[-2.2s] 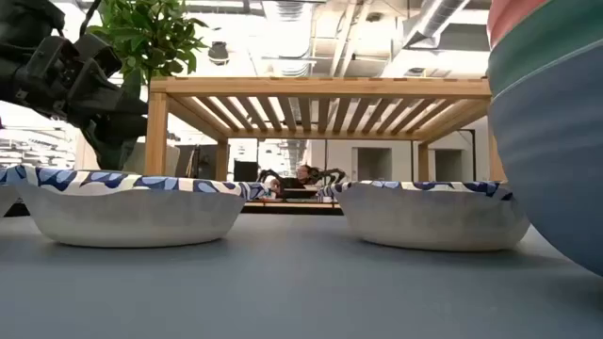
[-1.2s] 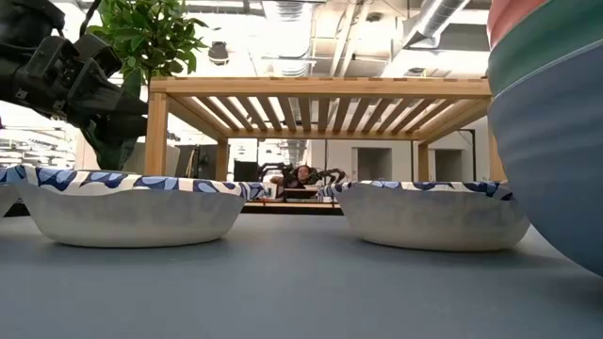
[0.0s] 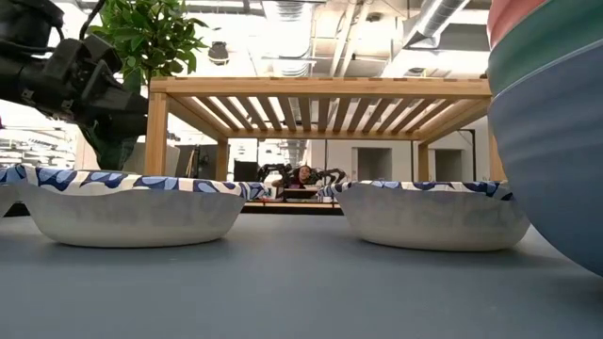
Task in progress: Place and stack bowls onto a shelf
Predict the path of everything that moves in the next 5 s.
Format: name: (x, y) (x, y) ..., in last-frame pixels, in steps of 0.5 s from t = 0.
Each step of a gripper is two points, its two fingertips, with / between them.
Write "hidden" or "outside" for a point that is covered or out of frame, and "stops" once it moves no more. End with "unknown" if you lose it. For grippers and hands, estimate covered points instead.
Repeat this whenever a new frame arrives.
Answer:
robot's left gripper: (164, 131)/(160, 115) (164, 132)/(162, 115) (168, 120)/(167, 96) (174, 68)/(169, 41) (174, 68)/(170, 41) (173, 76)/(170, 50) (173, 79)/(170, 54) (173, 79)/(170, 55) (172, 84)/(172, 61) (172, 84)/(172, 62) (171, 88)/(172, 67)
robot's right gripper: (474, 89)/(468, 95) (474, 88)/(469, 95) (476, 68)/(470, 77) (483, 76)/(480, 84) (562, 171)/(559, 173) (573, 187)/(562, 188) (599, 223)/(585, 218) (600, 230)/(599, 229) (600, 217)/(599, 217) (601, 160)/(601, 160) (581, 63)/(581, 64)

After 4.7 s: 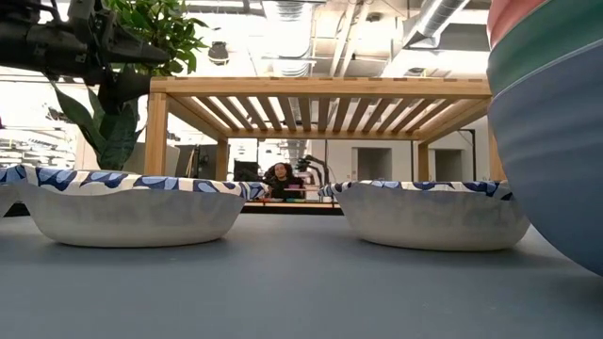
blue-patterned paper bowl: hidden hidden (460, 1) (417, 27) (404, 60) (396, 79) (396, 77) stops
robot's left gripper: (171, 86)/(171, 64) (170, 90)/(172, 69) (170, 90)/(173, 70) (170, 90)/(173, 70) (169, 94)/(172, 74) (169, 96)/(172, 75) stops
robot's right gripper: (601, 127)/(600, 128) (545, 15)/(544, 16) outside/(459, 0) (396, 62)/(396, 62) (377, 97)/(377, 98) (377, 106)/(378, 110) (381, 97)/(382, 107) (408, 32)/(409, 47) (421, 18)/(418, 40) (367, 35)/(365, 66) (459, 23)/(449, 49)

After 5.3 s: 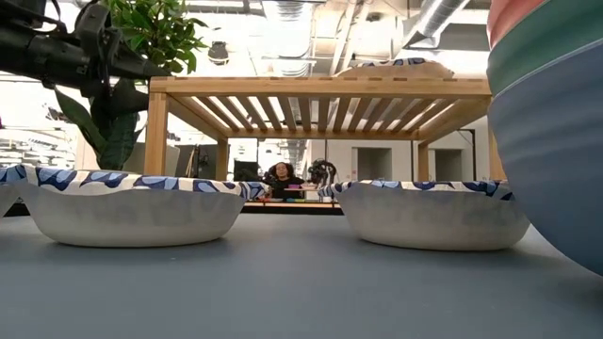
blue-patterned paper bowl: (432, 215) (432, 215) (432, 215) (432, 215) (435, 212) (436, 205) (449, 177) (445, 110) (432, 58) hidden (416, 9)
robot's right gripper: (518, 23)/(504, 39) (559, 82)/(580, 98) (502, 149)/(526, 177) (493, 189)/(519, 217) (501, 209)/(516, 225) (515, 206)/(515, 207) (519, 162)/(520, 163) (487, 112)/(487, 113) outside outside (453, 9)/(454, 10)

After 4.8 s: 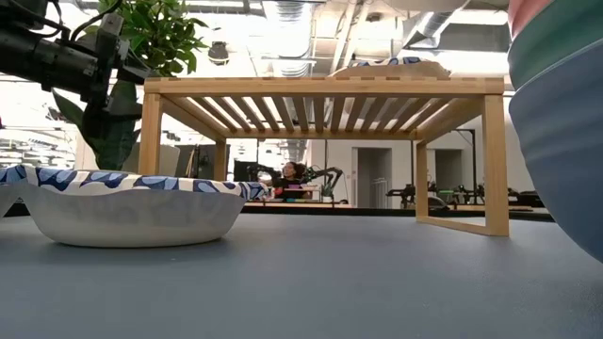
blue-patterned paper bowl: (391, 73) (391, 73) (391, 73) (391, 73) (391, 72) (389, 71) (386, 71) (384, 71) (384, 71) (383, 70) (379, 67)
blue-patterned paper bowl: (426, 1) (402, 22) (385, 44) (388, 65) (387, 65) (386, 62) (384, 62) (383, 62) (383, 62) (383, 61) (379, 57)
robot's right gripper: (464, 3)/(464, 3) (438, 28)/(439, 30) (418, 50)/(419, 52) (424, 79)/(425, 81) (414, 65)/(418, 74) (414, 57)/(417, 68) (422, 68)/(425, 78) (440, 94)/(445, 101) (487, 87)/(487, 87) (488, 94)/(488, 94) (508, 76)/(508, 76)

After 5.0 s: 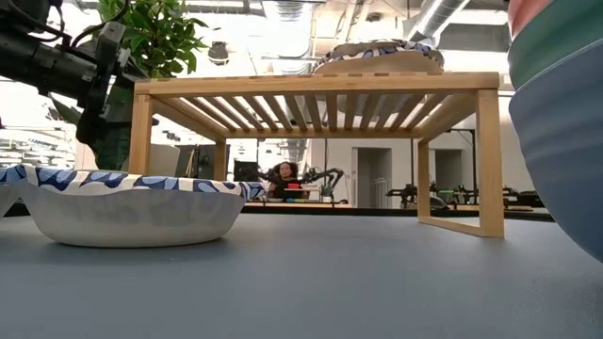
robot's left gripper: (159, 120)/(169, 98) (158, 121)/(169, 98) (158, 121)/(169, 98) (163, 114)/(163, 84) (161, 114)/(160, 84) (162, 115)/(162, 86) (161, 120)/(164, 92) (161, 122)/(166, 95) (160, 124)/(166, 98) stops
robot's right gripper: (508, 76)/(508, 76) (476, 118)/(476, 118) (473, 134)/(474, 134) (462, 61)/(463, 64) outside (300, 35)/(292, 35) (282, 81)/(266, 70) (284, 120)/(263, 102) (290, 171)/(260, 145) (282, 180)/(249, 150) (261, 211)/(228, 179)

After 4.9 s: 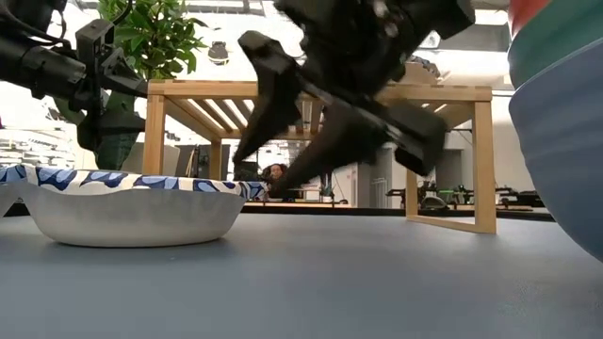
blue-patterned paper bowl: (137, 207) (137, 207) (156, 185) (200, 26) (341, 1) (373, 34) (377, 51) (379, 62) stops
robot's left gripper: (158, 127)/(164, 102) (158, 127)/(164, 102) (158, 127)/(164, 102) (158, 127)/(164, 102) (156, 131)/(163, 106) (156, 131)/(163, 107) (155, 135)/(162, 111) (151, 134)/(153, 106) (118, 155)/(112, 123) (83, 191)/(68, 170) (57, 195)/(37, 172)
robot's right gripper: (271, 204)/(237, 172) (258, 214)/(234, 193) (255, 191)/(254, 191) outside outside (401, 51)/(401, 51) (404, 71)/(402, 70) (403, 56)/(398, 54) (402, 43)/(394, 41) stops

